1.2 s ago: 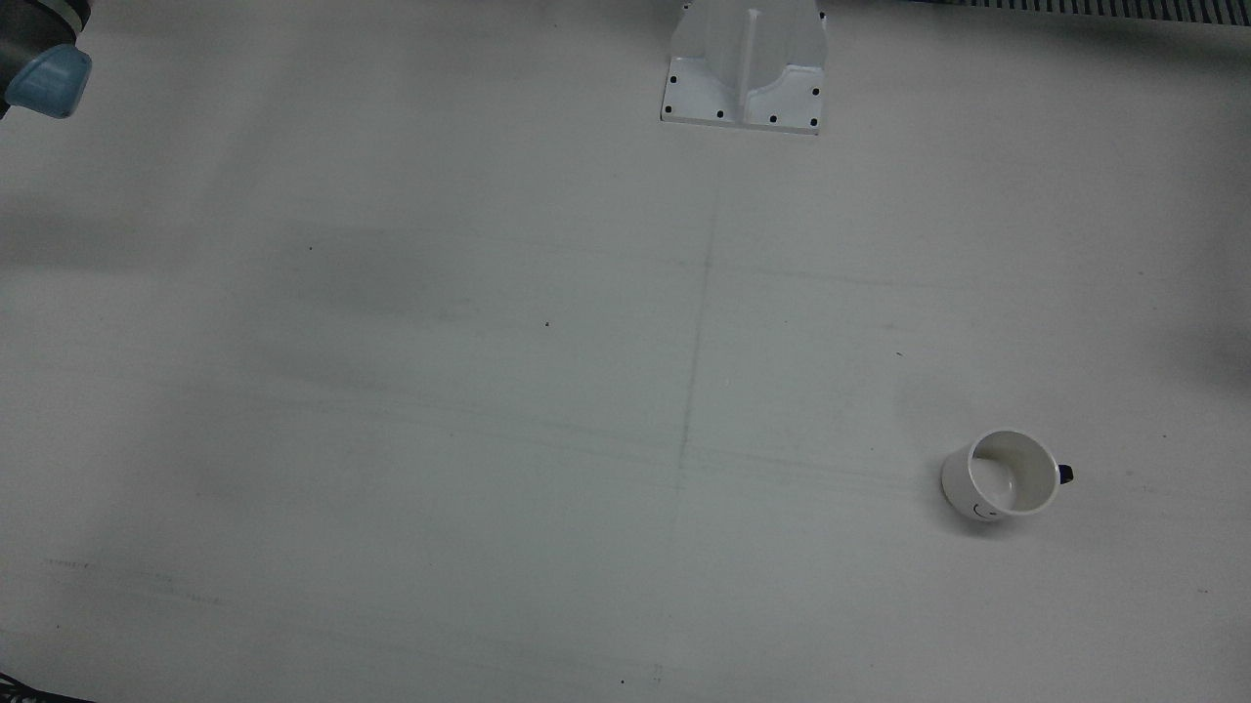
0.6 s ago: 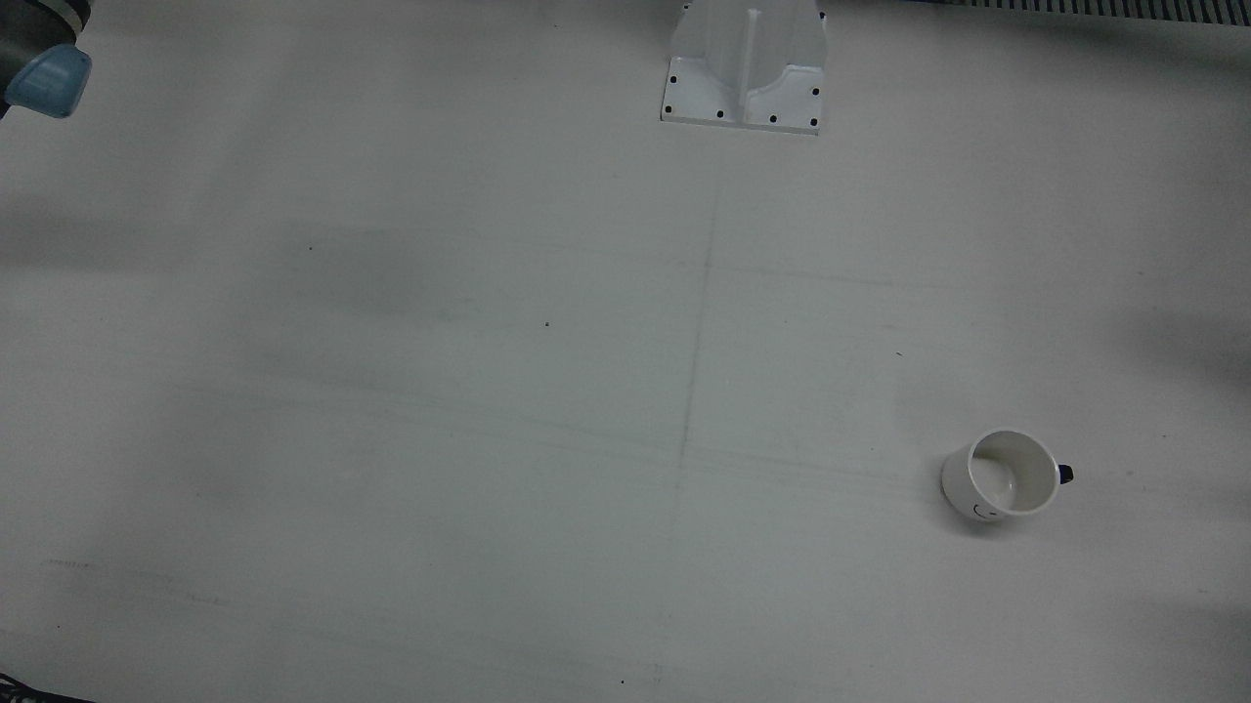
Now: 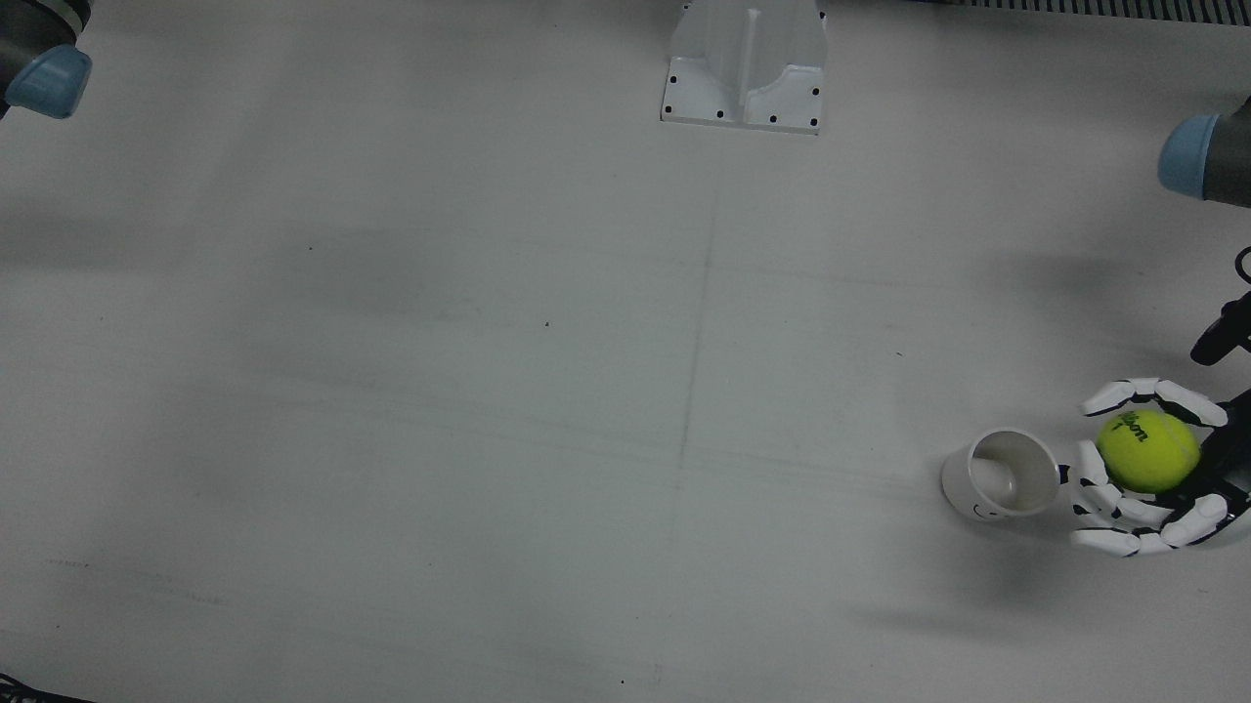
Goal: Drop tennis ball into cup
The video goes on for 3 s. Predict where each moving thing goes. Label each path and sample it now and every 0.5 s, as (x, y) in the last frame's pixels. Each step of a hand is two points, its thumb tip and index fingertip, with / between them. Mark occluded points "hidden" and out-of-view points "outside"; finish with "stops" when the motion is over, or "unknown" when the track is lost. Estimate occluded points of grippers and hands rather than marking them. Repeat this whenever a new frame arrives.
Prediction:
yellow tennis ball: (1147, 449) (1091, 450) (1034, 451) (1020, 458) (1006, 465) (1000, 474) (997, 484)
five-fingered robot hand: (1087, 408)/(1073, 537) (1035, 405)/(1016, 535) (983, 402)/(960, 533) (995, 395)/(980, 558) (1008, 388)/(1000, 583) outside outside

